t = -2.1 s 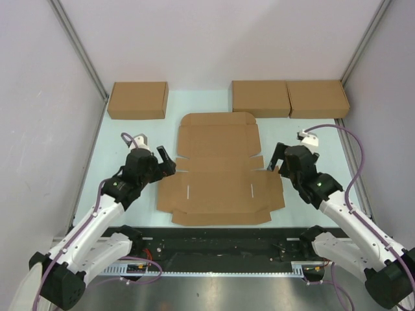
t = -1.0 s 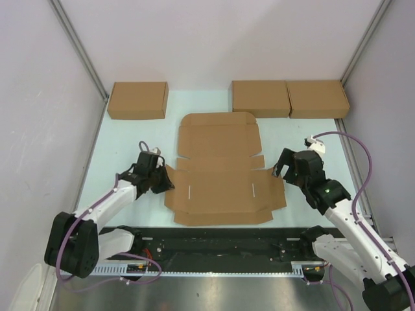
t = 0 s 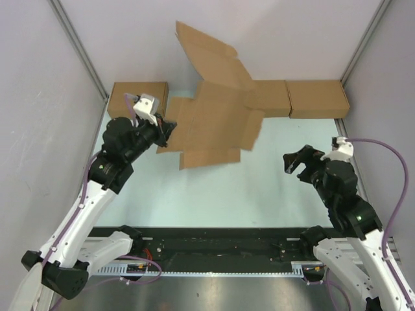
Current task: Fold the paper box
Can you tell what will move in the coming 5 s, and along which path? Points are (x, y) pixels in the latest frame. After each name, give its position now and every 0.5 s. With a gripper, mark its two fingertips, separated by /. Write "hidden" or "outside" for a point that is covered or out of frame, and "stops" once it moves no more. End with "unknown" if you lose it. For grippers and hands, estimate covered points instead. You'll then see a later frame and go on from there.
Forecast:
flat brown cardboard box blank: (213, 107) (228, 102) (259, 122) (250, 130) (246, 132) (246, 132) (246, 131) (246, 130) (244, 123) (242, 114) (248, 124)
robot's left gripper: (175, 121)/(175, 121) (214, 98)/(214, 98) (217, 105)/(217, 105) (197, 106)/(205, 107) (177, 125)/(196, 119) (197, 185)/(211, 175) (216, 187)/(225, 176) (225, 180)/(232, 170) (223, 178)/(229, 169) (217, 166)/(217, 166) (225, 116)/(225, 116)
robot's right gripper: (285, 155)/(306, 161) (295, 154)/(317, 162) (300, 157)/(322, 166) (295, 156)/(318, 165) (288, 165)/(309, 175) (280, 168)/(298, 181) (280, 169)/(295, 181) (284, 174)/(286, 176) (273, 182)/(273, 182) (264, 180)/(278, 191) (284, 145)/(303, 152)

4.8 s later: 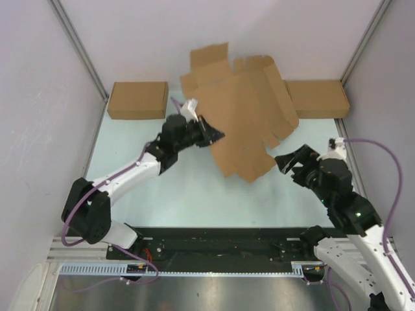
flat brown cardboard box blank: (241, 110) (255, 137) (268, 165) (262, 169) (258, 170) (258, 170) (258, 170) (246, 150) (230, 122) (236, 110) (257, 123)
robot's left gripper: (223, 134)/(223, 134) (233, 129)/(233, 129) (219, 135)/(222, 135) (187, 131)/(203, 127) (183, 202)/(197, 187) (195, 213)/(209, 196) (211, 206)/(215, 201) (203, 178)/(203, 178) (183, 120)/(183, 120) (202, 106)/(202, 106) (209, 114)/(209, 114)
robot's right gripper: (277, 157)/(293, 167) (295, 138)/(315, 144) (304, 142)/(326, 148) (296, 147)/(319, 152) (286, 149)/(308, 154) (286, 157)/(306, 163) (287, 159)/(308, 165) (286, 156)/(306, 162) (284, 152)/(305, 157) (301, 148)/(323, 152) (309, 151)/(332, 156)

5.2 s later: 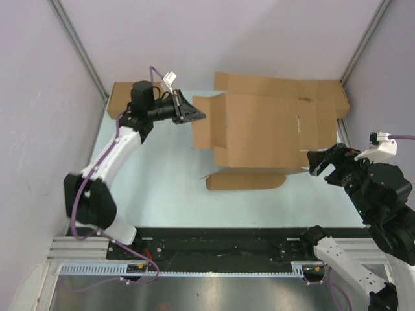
flat brown cardboard box blank: (266, 131) (251, 151) (245, 159) (245, 159) (246, 159) (233, 176) (224, 178) stops
robot's left gripper: (205, 116)/(205, 115) (199, 116)/(201, 116) (177, 115)/(194, 109) (183, 185)/(198, 177) (208, 183)/(209, 182) (196, 187)/(196, 187) (166, 185)/(182, 184) (174, 161)/(187, 157) (175, 177)/(187, 172) (177, 185)/(188, 179) (179, 188)/(190, 183)
robot's right gripper: (309, 151)/(332, 157) (292, 150)/(316, 155) (288, 146)/(311, 153) (286, 151)/(308, 158) (288, 152)/(309, 160) (289, 153)/(311, 161) (283, 152)/(304, 159) (254, 138)/(274, 138) (234, 130)/(250, 124) (231, 117)/(243, 109) (229, 125)/(238, 118)

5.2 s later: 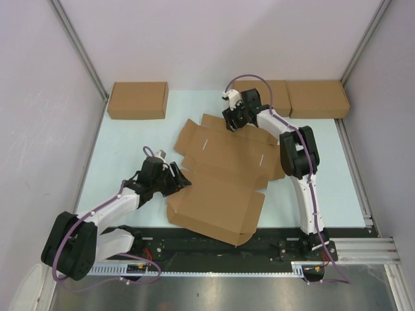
flat brown cardboard box blank: (223, 178) (212, 183) (201, 189) (202, 189) (202, 189) (202, 189) (202, 189) (202, 189) (201, 189) (203, 191) (208, 195)
robot's left gripper: (179, 188)/(190, 183) (179, 188)/(190, 183) (182, 193)/(191, 187) (184, 192)/(193, 186) (185, 191)/(194, 185) (186, 190)/(194, 185) (185, 191)/(194, 186) (184, 192)/(194, 187) (183, 194)/(192, 188) (182, 194)/(192, 188) (178, 154)/(192, 149)
robot's right gripper: (229, 127)/(237, 121) (228, 124)/(230, 123) (217, 140)/(218, 138) (211, 132)/(215, 127) (207, 134)/(213, 129) (211, 132)/(212, 131) (213, 140)/(214, 139) (212, 140)/(213, 139) (207, 137)/(209, 135) (210, 137)/(210, 137) (226, 141)/(226, 141)

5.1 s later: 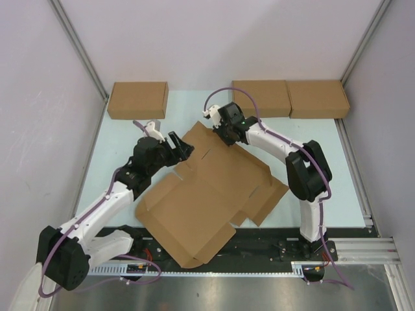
flat brown cardboard box blank: (209, 196) (211, 200) (218, 192) (223, 187) (222, 190) (222, 193) (222, 198) (222, 204) (222, 205) (221, 209) (216, 217)
robot's left gripper: (178, 152)/(192, 147) (180, 136)/(198, 135) (174, 129)/(188, 126) (184, 133)/(196, 130) (180, 133)/(192, 129) (184, 132)/(194, 129) (194, 132)/(205, 137) (200, 124)/(212, 135) (217, 138)/(220, 141) (218, 143)/(218, 143) (219, 151)/(219, 151)
robot's right gripper: (227, 140)/(227, 140) (234, 144)/(234, 144) (241, 138)/(241, 138) (244, 132)/(244, 132) (240, 136)/(240, 136) (237, 136)/(237, 136) (235, 140)/(235, 140) (234, 143)/(234, 143) (232, 144)/(232, 144) (230, 146)/(230, 146) (230, 152)/(230, 152)

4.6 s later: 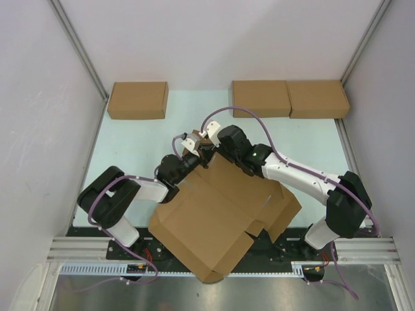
flat brown cardboard box blank: (221, 209) (215, 218) (217, 214) (219, 211) (220, 209) (221, 209) (222, 210) (223, 211) (224, 210) (226, 211) (228, 213)
robot's left gripper: (218, 144)/(218, 144) (218, 151)/(219, 151) (182, 133)/(197, 136) (182, 168)/(195, 167) (191, 165)/(204, 164) (193, 171)/(203, 171) (192, 166)/(203, 166) (194, 171)/(206, 172) (196, 175)/(206, 176) (202, 176)/(202, 176) (207, 186)/(207, 186)

